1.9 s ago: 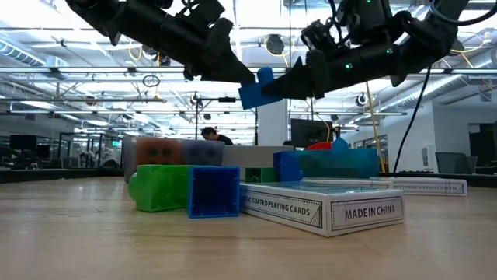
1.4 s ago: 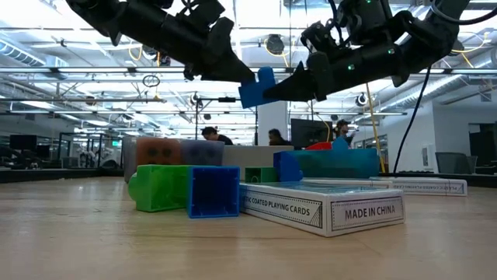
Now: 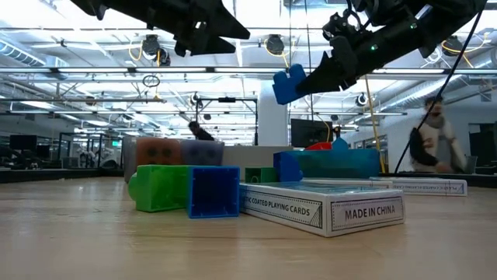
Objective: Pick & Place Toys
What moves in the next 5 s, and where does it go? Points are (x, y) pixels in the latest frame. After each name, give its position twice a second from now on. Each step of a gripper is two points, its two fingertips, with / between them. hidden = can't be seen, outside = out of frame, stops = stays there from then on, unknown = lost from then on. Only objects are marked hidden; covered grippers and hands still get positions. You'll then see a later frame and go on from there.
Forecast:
blue two-stud block: (290, 86) (295, 89) (317, 116) (335, 132) (339, 137) stops
robot's left gripper: (236, 48)/(250, 35) (235, 51)/(249, 37) (234, 56)/(247, 44) (234, 57)/(247, 45) (234, 57)/(247, 46) (234, 57)/(247, 45) (237, 42)/(251, 27) (238, 39)/(251, 23) (237, 39)/(251, 27) (238, 39)/(251, 26) (237, 42)/(250, 31)
robot's right gripper: (301, 89)/(303, 91) (306, 93)/(308, 94) (328, 118)/(332, 117) (345, 133)/(350, 132) (343, 134)/(351, 132) (343, 134)/(352, 132) (343, 134)/(352, 132) (344, 134)/(352, 132) (344, 134)/(352, 132) (344, 134)/(352, 132) (337, 123)/(345, 123)

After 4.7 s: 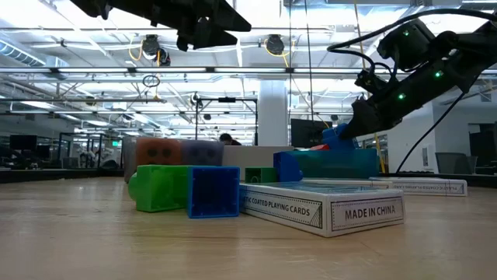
small dark blue block: (287, 168) (287, 168) (287, 168) (287, 168) (287, 168) (288, 168) (310, 126) (343, 103) (352, 139) (353, 151) hidden
robot's left gripper: (238, 39)/(251, 27) (237, 45)/(249, 35) (240, 59)/(248, 45) (240, 58)/(248, 44) (240, 59)/(248, 44) (240, 59)/(248, 44) (240, 59)/(248, 44) (240, 58)/(248, 45) (240, 59)/(248, 46) (240, 60)/(248, 46) (248, 53)/(252, 26)
robot's right gripper: (343, 134)/(351, 132) (336, 118)/(346, 118) (317, 47)/(316, 59) (311, 91)/(297, 103) (302, 171)/(288, 166) (294, 170)/(286, 169) (302, 95)/(299, 97) (354, 94)/(357, 91) (354, 137)/(357, 135) (351, 138)/(356, 136) (344, 90)/(346, 96)

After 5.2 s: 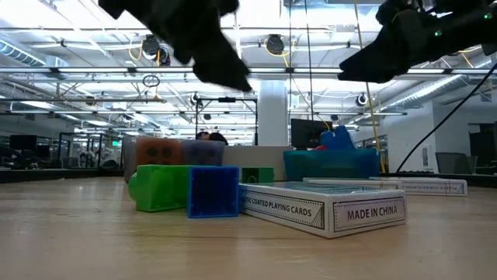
small dark green block: (258, 177) (258, 177) (258, 177) (272, 101) (281, 62) (285, 58) (286, 58) (281, 71) (256, 129) hidden hidden
light green block: (163, 187) (158, 188) (144, 189) stops
robot's left gripper: (254, 88)/(253, 72) (266, 176)/(256, 181) (268, 179)/(263, 183) (279, 100)/(280, 99) (283, 61)/(288, 57) (286, 54)/(291, 50) (289, 51)/(293, 46) (288, 53)/(293, 45) (276, 16)/outside (262, 53)/(268, 39) (222, 155)/(242, 145)
robot's right gripper: (343, 66)/(342, 76) (346, 60)/(343, 71) (346, 60)/(343, 71) (346, 61)/(343, 71) (329, 64)/(325, 76) (300, 59)/(296, 73) (287, 62)/(286, 73) (287, 63)/(286, 68) (288, 66)/(288, 68) (297, 69)/(297, 70) (300, 69)/(297, 77)

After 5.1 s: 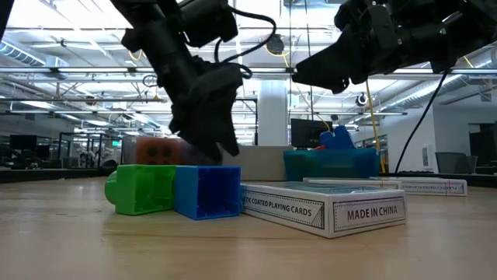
small dark green block: hidden hidden hidden hidden hidden (269, 82) (273, 80) (275, 80) (306, 106) (344, 138) hidden
robot's left gripper: (223, 160)/(238, 153) (214, 169)/(222, 168) (219, 178)/(224, 181) (223, 179)/(226, 183) (223, 172)/(224, 178) (270, 84)/(270, 95) (281, 70)/(282, 80) (281, 68)/(283, 79) (289, 29)/(304, 31) (271, 62)/(282, 52) (260, 76)/(275, 58)
robot's right gripper: (300, 69)/(297, 78) (301, 72)/(298, 82) (301, 72)/(298, 82) (301, 71)/(297, 81) (301, 71)/(298, 82) (292, 74)/(295, 97) (274, 63)/(276, 89) (276, 76)/(276, 85) (289, 84)/(290, 90) (346, 129)/(348, 128) (353, 139)/(356, 138)

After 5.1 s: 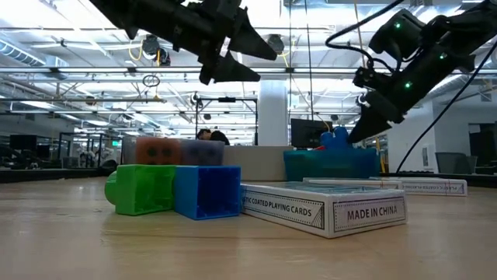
light green block: (144, 189) (144, 189) (155, 187) (170, 184) (178, 180) (179, 180) (193, 161) (255, 96) (287, 59) (312, 28) (314, 26)
blue single-stud block: (207, 192) (207, 192) (212, 191) (200, 189) (198, 185) stops
robot's left gripper: (261, 76)/(276, 56) (233, 77)/(236, 44) (154, 182)/(168, 166) (131, 190)/(145, 193) (142, 176)/(157, 179) (168, 177)/(184, 178) (174, 177)/(179, 177) (248, 107)/(249, 106) (302, 50)/(302, 50) (308, 42)/(309, 42) (309, 41)/(310, 39)
robot's right gripper: (351, 137)/(356, 136) (348, 109)/(352, 112) (341, 83)/(343, 90) (339, 72)/(340, 80) (339, 72)/(340, 81) (339, 72)/(340, 81) (339, 72)/(340, 81) (336, 71)/(337, 81) (322, 58)/(314, 71) (310, 15)/(299, 38) (310, 12)/(303, 24)

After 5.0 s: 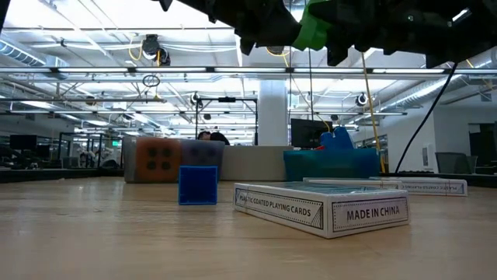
light green block: (314, 26) (313, 30) (324, 73) (335, 116) (341, 144) (338, 147) stops
blue single-stud block: (198, 185) (198, 185) (198, 185) (198, 185) (198, 185) (198, 185) (198, 185) (200, 185) (210, 185) (221, 183) (221, 183)
robot's left gripper: (309, 41)/(310, 39) (304, 40)/(308, 35) (270, 65)/(284, 55) (266, 87)/(283, 80) (267, 88)/(283, 82) (266, 92)/(283, 83) (256, 97)/(264, 75) (209, 103)/(182, 101) (229, 167)/(199, 197) (234, 181)/(223, 197) (228, 190)/(217, 199)
robot's right gripper: (310, 12)/(303, 24) (307, 22)/(302, 32) (323, 101)/(326, 101) (337, 135)/(340, 135) (337, 134)/(342, 133) (336, 88)/(341, 94) (338, 77)/(341, 85) stops

